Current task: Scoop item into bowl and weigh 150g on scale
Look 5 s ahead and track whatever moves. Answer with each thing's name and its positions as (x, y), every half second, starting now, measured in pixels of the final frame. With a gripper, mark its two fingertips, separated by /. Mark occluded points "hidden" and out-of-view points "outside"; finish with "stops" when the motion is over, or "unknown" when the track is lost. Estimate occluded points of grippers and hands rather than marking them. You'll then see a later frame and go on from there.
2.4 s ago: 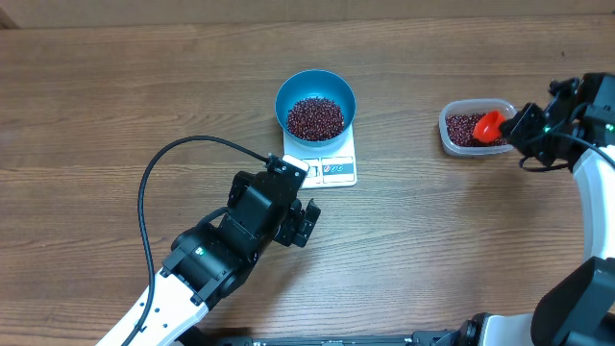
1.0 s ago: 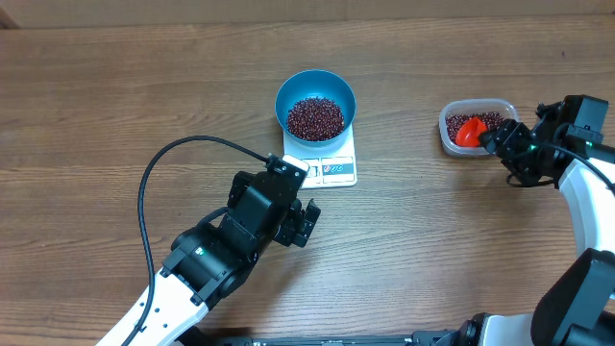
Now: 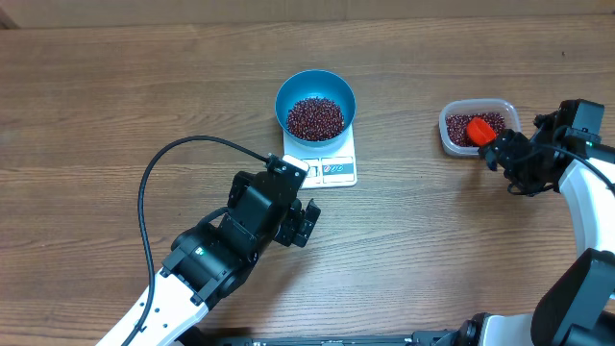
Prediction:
robot's right gripper: (481, 151)/(506, 172) (477, 146)/(510, 164) (465, 154)/(503, 164) (463, 155)/(508, 154) (464, 158)/(517, 155) (472, 154)/(527, 153) stops

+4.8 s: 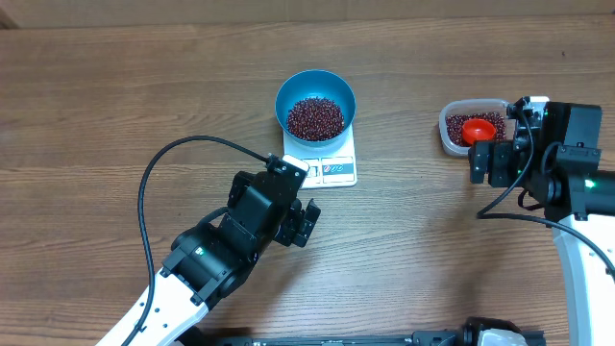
robot's left gripper: (262, 180)/(310, 204) (262, 181)/(310, 204) (279, 175)/(323, 197) (284, 186)/(326, 202) (281, 192)/(326, 198) (278, 195)/(323, 196) stops

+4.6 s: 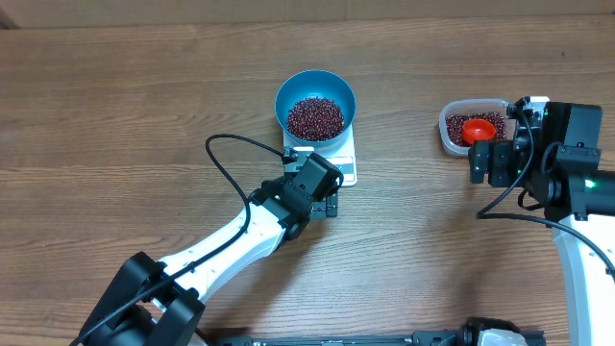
robot's left gripper: (281, 192)/(325, 192) (281, 192)/(325, 192) (283, 194)/(328, 194) (275, 195)/(321, 195) (246, 203)/(290, 201) (221, 204)/(263, 208) (205, 203)/(251, 209) (183, 203)/(232, 206) (175, 200)/(226, 205) stops

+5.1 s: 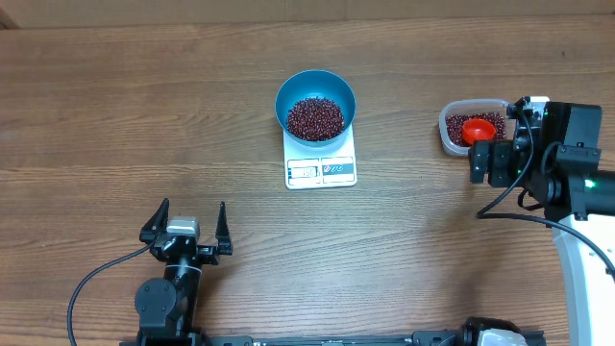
robot's right gripper: (472, 154)/(527, 153) (472, 154)/(527, 153) (472, 154)/(527, 153) (472, 154)/(527, 153) (480, 138)/(540, 135) (449, 149)/(504, 134) (446, 181)/(495, 170) (450, 189)/(495, 189) (455, 190)/(501, 192) (455, 190)/(504, 192) (449, 193)/(501, 190)

